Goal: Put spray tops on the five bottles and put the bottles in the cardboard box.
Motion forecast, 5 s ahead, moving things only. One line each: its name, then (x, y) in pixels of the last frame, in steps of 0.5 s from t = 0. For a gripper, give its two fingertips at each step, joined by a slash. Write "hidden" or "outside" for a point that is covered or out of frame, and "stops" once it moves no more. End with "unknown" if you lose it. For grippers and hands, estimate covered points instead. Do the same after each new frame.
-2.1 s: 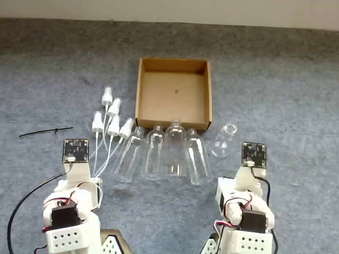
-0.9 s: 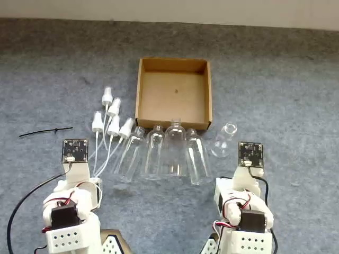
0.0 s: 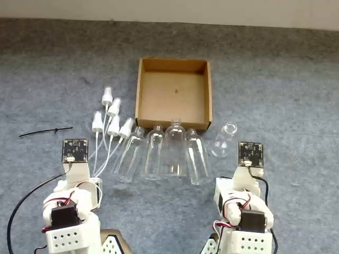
right gripper: (230, 178)/(235, 179) (231, 177)/(236, 178) (233, 170)/(237, 171) (242, 160)/(247, 161) (244, 153)/(250, 152) (222, 154)/(229, 151) (208, 155)/(235, 148) (209, 153)/(251, 145) (214, 137)/(258, 133) (215, 130)/(260, 127) (215, 130)/(260, 127)

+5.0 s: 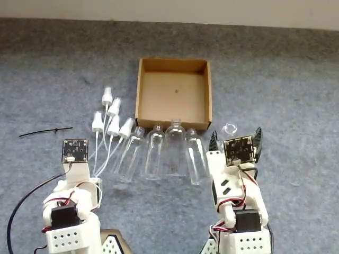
clear plastic bottle: (224, 140) (224, 140) (218, 135) hidden hidden hidden hidden hidden hidden (201, 135) (216, 117)
clear plastic bottle: (198, 157) (198, 157) (198, 157) (198, 157) (198, 157) (198, 157) (198, 157) (198, 157) (196, 159) (192, 164) (195, 163)
clear plastic bottle: (175, 149) (175, 149) (175, 149) (175, 149) (175, 149) (175, 149) (175, 149) (175, 149) (174, 150) (170, 153) (172, 155)
left gripper: (77, 179)/(82, 179) (77, 179)/(82, 179) (77, 179)/(82, 179) (77, 179)/(82, 179) (77, 179)/(82, 179) (77, 179)/(82, 179) (77, 179)/(82, 179) (77, 179)/(82, 179) (77, 179)/(82, 179) (75, 175)/(80, 176) (62, 157)/(68, 159)
right gripper: (215, 130)/(260, 127) (215, 132)/(252, 128) (215, 132)/(230, 129) (208, 131)/(219, 127) (199, 130)/(212, 125) (191, 129)/(205, 123) (187, 138)/(217, 109) (187, 138)/(218, 108) (190, 143)/(218, 118) (193, 137)/(211, 127) (205, 118)/(226, 114)

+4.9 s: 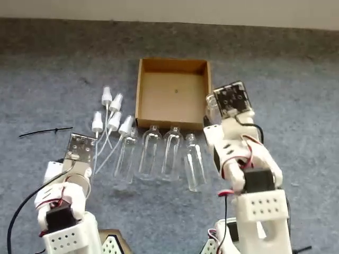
clear plastic bottle: (216, 115) (217, 125) (216, 126) (213, 126) (209, 127) (195, 131) (171, 130) (172, 135) (176, 134) (183, 132) (184, 133)
white spray top: (97, 133) (97, 133) (97, 133) (89, 121) (80, 109) (68, 91) (71, 77) (159, 60) (168, 75) (171, 96) (179, 113)
left gripper: (68, 161)/(73, 162) (37, 142)/(46, 143) (68, 114)/(92, 115) (69, 106)/(88, 107) (69, 98)/(84, 98) (63, 79)/(75, 80) (60, 58)/(81, 58) (149, 37)/(172, 41) (161, 54)/(182, 59) (163, 78)/(186, 83) (165, 93)/(196, 99)
right gripper: (205, 116)/(226, 112) (204, 126)/(227, 121) (203, 126)/(227, 122) (199, 128)/(223, 122) (195, 129)/(219, 123) (180, 132)/(204, 124) (150, 129)/(177, 115) (151, 134)/(178, 121) (156, 132)/(183, 121) (165, 127)/(193, 121) (165, 127)/(194, 121)

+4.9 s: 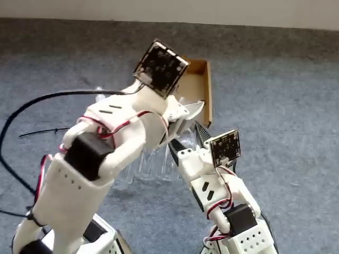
clear plastic bottle: (184, 133) (184, 133) (184, 133) (184, 133) (184, 133) (184, 133) (181, 118) (158, 78) (152, 69) stops
white spray top: (179, 112) (180, 115) (183, 115) (182, 114) (180, 115) (179, 115) (176, 97) (152, 56) (147, 48) stops
left gripper: (168, 94)/(204, 102) (153, 90)/(166, 91) (164, 96)/(179, 98) (152, 79)/(182, 86) (148, 75)/(177, 86) (144, 70)/(172, 86) (86, 114)/(106, 116) (77, 135)/(96, 136) (78, 138)/(97, 139) stops
right gripper: (165, 127)/(194, 121) (166, 126)/(193, 120) (166, 128)/(193, 120) (165, 127)/(193, 120) (165, 127)/(193, 120) (165, 127)/(193, 121) (162, 112)/(190, 105) (142, 75)/(168, 68) (138, 65)/(162, 60) (138, 63)/(161, 59) (139, 61)/(161, 58)

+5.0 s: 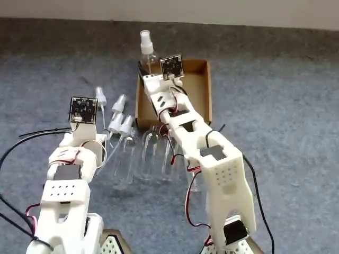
clear plastic bottle: (195, 163) (195, 163) (195, 163) (195, 163) (195, 163) (195, 163) (195, 163) (195, 163) (192, 166) (190, 169) (190, 168)
white spray top: (148, 50) (150, 49) (153, 49) (157, 50) stops
right gripper: (139, 61)/(161, 58) (140, 61)/(164, 57) (141, 61)/(169, 58) (142, 62)/(176, 57) (141, 54)/(175, 48) (153, 80)/(184, 73) (168, 114)/(196, 107) (183, 149)/(208, 141) (181, 155)/(204, 148) (180, 161)/(200, 156) (179, 161)/(199, 156)

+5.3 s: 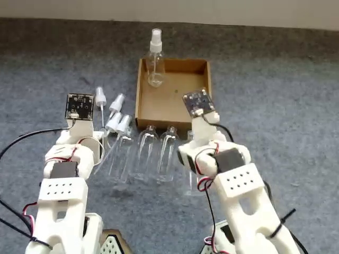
clear plastic bottle: (193, 165) (192, 175) (192, 180) (192, 179) (192, 179) (192, 178) (191, 170) (181, 166) (172, 162) stops
white spray top: (102, 107) (102, 107) (102, 107) (101, 107) (87, 102) (73, 88) (105, 123) (144, 103) (178, 84) (186, 81) (194, 78)
left gripper: (76, 137)/(95, 138) (77, 116)/(96, 117) (85, 91)/(104, 91) (93, 97)/(104, 96) (81, 90)/(91, 89) (66, 67)/(78, 67) (98, 84)/(115, 86) (143, 66)/(161, 70) (183, 49)/(202, 56) (193, 46)/(211, 53) (203, 43)/(221, 50)
right gripper: (179, 157)/(202, 150) (179, 162)/(202, 153) (179, 164)/(202, 155) (179, 162)/(202, 153) (179, 162)/(202, 153) (178, 162)/(202, 153) (177, 158)/(201, 149) (166, 156)/(190, 144) (157, 154)/(180, 140) stops

